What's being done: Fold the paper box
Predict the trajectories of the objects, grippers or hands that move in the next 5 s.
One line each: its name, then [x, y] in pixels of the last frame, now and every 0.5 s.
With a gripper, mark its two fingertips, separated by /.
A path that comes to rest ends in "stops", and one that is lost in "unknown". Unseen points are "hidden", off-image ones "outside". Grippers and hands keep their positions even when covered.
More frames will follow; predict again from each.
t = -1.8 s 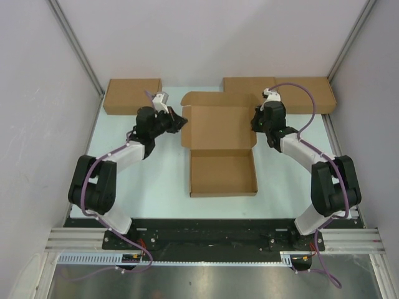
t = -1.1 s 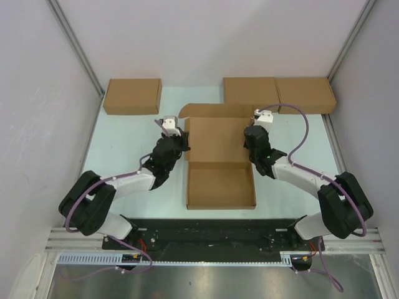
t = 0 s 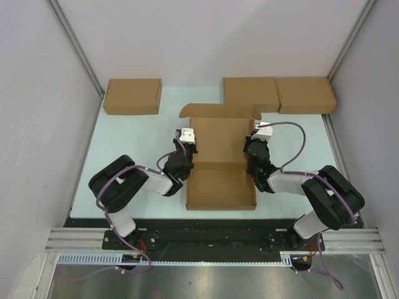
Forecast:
robot's left gripper: [190, 129]/[190, 129] [187, 119]/[187, 119] [184, 130]/[184, 130] [185, 130]/[185, 130] [185, 130]/[185, 130] [180, 131]/[187, 132] [155, 113]/[170, 112] [173, 118]/[183, 120] [181, 126]/[186, 127] [170, 118]/[181, 119] [171, 129]/[180, 128]
robot's right gripper: [253, 133]/[253, 133] [256, 124]/[256, 124] [253, 126]/[262, 127] [253, 119]/[265, 120] [248, 125]/[254, 125] [252, 127]/[252, 127] stops

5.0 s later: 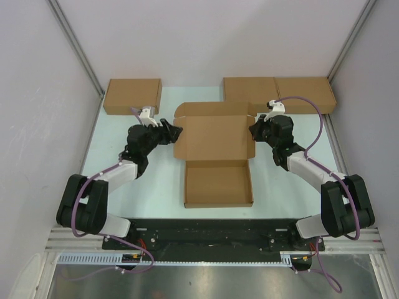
brown cardboard box with flaps: [216, 154] [216, 154] [216, 154] [216, 154] [217, 156] [219, 159] [220, 164] [222, 169] [220, 162] [215, 146] [215, 146]
robot's left gripper: [170, 128]/[181, 128] [175, 131]/[181, 130] [177, 124]/[181, 124] [179, 126]/[182, 126] [183, 126]/[183, 126] [183, 133]/[183, 133] [188, 137]/[188, 137] [189, 145]/[189, 145] [192, 133]/[192, 133] [189, 115]/[189, 115] [184, 124]/[184, 124]
robot's right gripper: [251, 127]/[251, 127] [250, 127]/[250, 127] [250, 127]/[250, 127] [250, 127]/[250, 127] [251, 128]/[251, 128] [251, 134]/[251, 134] [253, 138]/[253, 138] [256, 147]/[256, 147] [255, 138]/[255, 138] [250, 124]/[250, 124] [246, 126]/[246, 126]

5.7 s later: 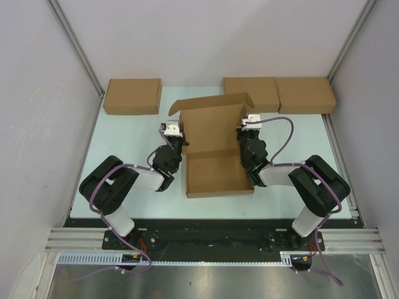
brown cardboard box with flaps: [216, 146] [217, 153] [218, 162] [218, 166] [218, 172] [217, 182] [219, 186] [222, 188] [223, 189] [218, 189] [217, 190]
robot's left gripper: [182, 121]/[182, 121] [184, 127]/[184, 127] [186, 136]/[186, 136] [187, 144]/[187, 144] [187, 150]/[187, 150] [187, 172]/[187, 172] [189, 174]/[189, 174] [193, 175]/[193, 175] [191, 178]/[193, 180] [179, 168]/[190, 172] [160, 176]/[172, 177]
robot's right gripper: [245, 117]/[245, 117] [248, 126]/[248, 126] [250, 139]/[250, 139] [249, 146]/[249, 146] [250, 153]/[250, 153] [242, 177]/[246, 176] [236, 183]/[253, 179] [231, 200]/[247, 186] [238, 188]/[249, 178] [228, 179]/[240, 172] [220, 188]/[230, 181]

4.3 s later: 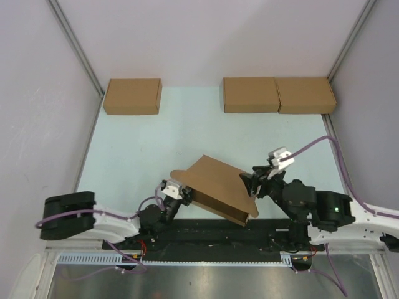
brown cardboard box with flaps: [218, 189] [216, 189] [217, 191] [218, 194] [220, 193] [224, 191] [224, 187] [219, 174] [216, 170] [214, 169] [214, 167]
robot's left gripper: [185, 174]/[195, 178] [169, 173]/[179, 177] [153, 173]/[171, 171] [173, 175]/[189, 176] [178, 181]/[194, 182] [184, 180]/[198, 180] [188, 178]/[202, 178] [184, 161]/[197, 157] [191, 151]/[201, 149] [178, 151]/[191, 147] [186, 158]/[190, 157]
robot's right gripper: [240, 174]/[252, 167] [222, 181]/[233, 174] [223, 199]/[232, 193] [224, 202]/[233, 196] [231, 194]/[248, 190] [242, 195]/[262, 198] [244, 185]/[259, 191] [241, 163]/[252, 168] [236, 159]/[247, 164] [235, 156]/[246, 160] [235, 155]/[245, 158]

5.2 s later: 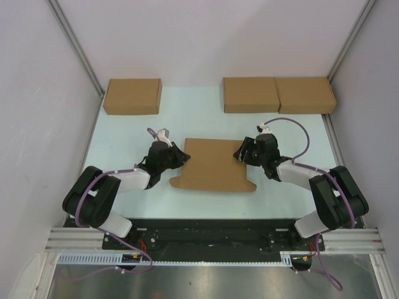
brown cardboard box with flaps: [214, 166] [214, 164] [217, 167] [220, 171] [221, 161] [222, 151] stops
robot's left gripper: [187, 157]/[188, 157] [189, 155]/[190, 155] [189, 159]/[194, 158] [187, 166]/[195, 164] [192, 159]/[198, 157] [194, 146]/[198, 144] [187, 143]/[195, 140] [169, 151]/[176, 147] [161, 169]/[167, 164] [159, 171]/[165, 167] [160, 165]/[166, 160]
robot's right gripper: [235, 155]/[245, 157] [235, 153]/[245, 155] [239, 157]/[252, 159] [242, 166]/[257, 169] [243, 160]/[252, 162] [243, 144]/[251, 147] [252, 143]/[267, 148] [228, 170]/[247, 160] [225, 196]/[231, 191] [222, 194]/[235, 189] [233, 147]/[261, 150]

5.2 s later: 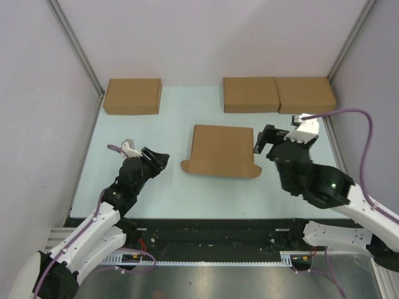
brown cardboard box with flaps: [222, 152] [222, 152] [222, 152] [222, 152] [219, 153] [209, 157] [199, 161] [198, 160] [202, 169] [207, 177] [215, 174]
robot's left gripper: [160, 160]/[167, 155] [160, 166]/[167, 161] [163, 170]/[170, 165] [163, 171]/[169, 166] [164, 172]/[170, 167] [164, 172]/[170, 167] [155, 169]/[162, 162] [149, 164]/[156, 157] [153, 175]/[160, 168] [156, 184]/[162, 178] [176, 189]/[181, 185]
robot's right gripper: [257, 134]/[284, 138] [231, 171]/[246, 158] [225, 190]/[233, 179] [224, 184]/[227, 176] [227, 174]/[229, 168] [228, 169]/[228, 169] [217, 170]/[217, 170] [215, 180]/[215, 180] [215, 189]/[215, 189] [220, 196]/[220, 196] [227, 193]/[227, 193]

